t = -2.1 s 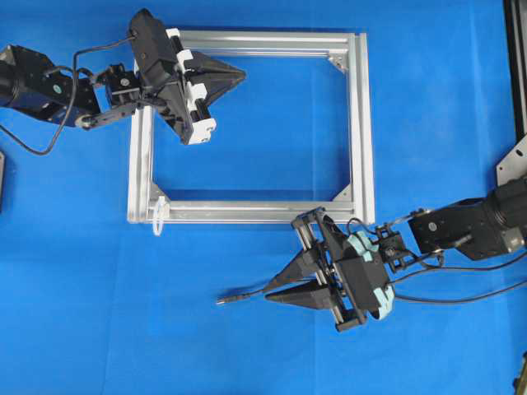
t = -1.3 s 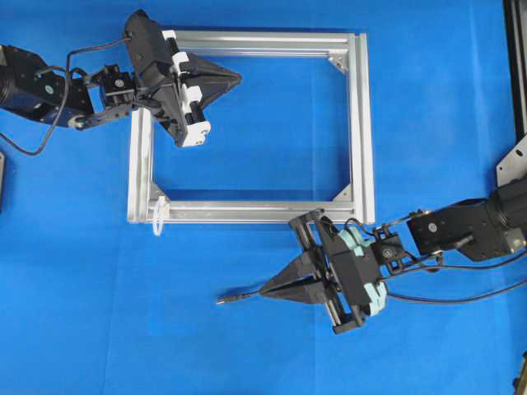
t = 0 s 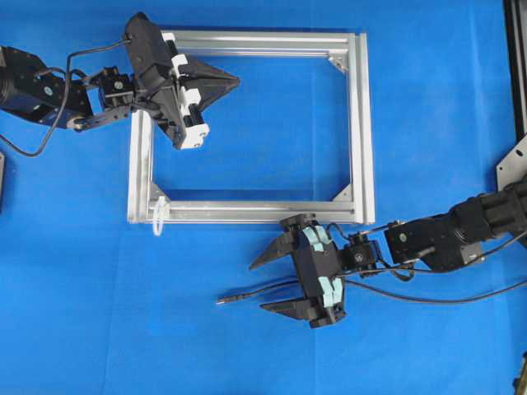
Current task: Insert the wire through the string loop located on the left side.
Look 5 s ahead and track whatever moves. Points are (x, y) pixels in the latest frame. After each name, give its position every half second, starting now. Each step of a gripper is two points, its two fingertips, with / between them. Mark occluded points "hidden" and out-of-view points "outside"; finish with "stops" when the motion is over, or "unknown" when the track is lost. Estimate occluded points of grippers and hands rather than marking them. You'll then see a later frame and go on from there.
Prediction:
black wire with plug: (372, 290) (372, 290) (371, 287) (371, 284) (371, 284) (371, 284) (371, 284) (370, 277) (366, 255) (359, 239) (350, 246)
right gripper: (249, 267)/(259, 306) (245, 269)/(254, 304) (249, 284)/(251, 294) (251, 287)/(252, 291) (252, 287)/(253, 291) (252, 287)/(253, 291) (252, 287)/(253, 291) (250, 276)/(250, 280) (244, 239)/(244, 243) (235, 209)/(235, 213) (218, 211)/(218, 215)

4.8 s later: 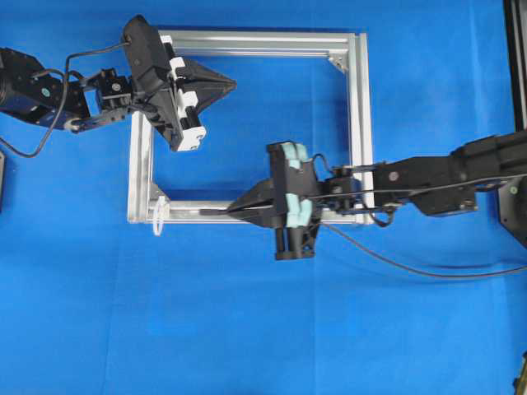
black wire with plug: (354, 242) (343, 252) (343, 252) (343, 252) (343, 252) (340, 252) (330, 255) (319, 259) stops
left gripper: (236, 82)/(236, 86) (236, 82)/(236, 86) (236, 82)/(236, 86) (236, 83)/(236, 86) (236, 83)/(236, 86) (236, 83)/(236, 86) (236, 83)/(236, 86) (235, 83)/(235, 87) (225, 86)/(225, 89) (172, 95)/(172, 99) (136, 101)/(136, 104)
right gripper: (226, 210)/(226, 214) (203, 212)/(203, 216) (203, 212)/(203, 216) (203, 212)/(203, 216) (203, 212)/(203, 216) (198, 213)/(198, 217) (178, 215)/(178, 219) (157, 217)/(157, 221) stops

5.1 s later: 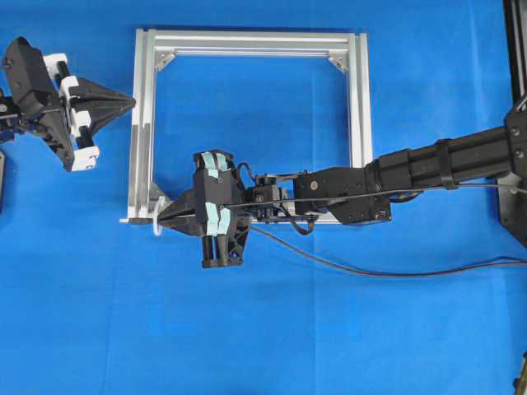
black wire with plug: (319, 259) (319, 259) (319, 259) (319, 259) (319, 259) (319, 259) (319, 259) (319, 259) (319, 260) (317, 262) (305, 264)
left gripper: (135, 100)/(135, 104) (133, 177)/(133, 181) (122, 214)/(122, 218) (128, 198)/(119, 238) (141, 199)/(132, 246) (150, 202)/(142, 247) (151, 203)/(144, 242) (149, 216)/(148, 223) (150, 216)/(148, 223) (145, 216)/(143, 223) (116, 216)/(114, 222)
right gripper: (157, 217)/(157, 221) (157, 217)/(157, 221) (157, 217)/(157, 221) (157, 217)/(157, 221) (157, 217)/(157, 221) (157, 217)/(157, 221) (157, 217)/(157, 221) (157, 217)/(157, 221) (158, 216)/(159, 224) (163, 209)/(165, 236) (166, 208)/(169, 241)

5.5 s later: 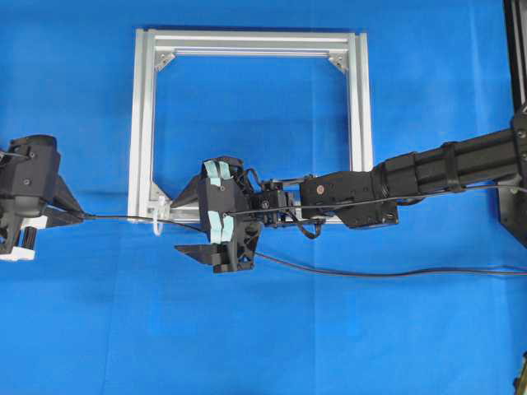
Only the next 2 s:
black wire with plug: (292, 266) (287, 267) (296, 276) stops
left gripper: (85, 215)/(83, 221) (77, 214)/(75, 221) (84, 201)/(81, 234) (86, 194)/(82, 234) (95, 175)/(89, 218)
right gripper: (170, 207)/(174, 247) (170, 211)/(174, 250) (170, 212)/(174, 253) (170, 212)/(174, 253) (163, 198)/(167, 244)

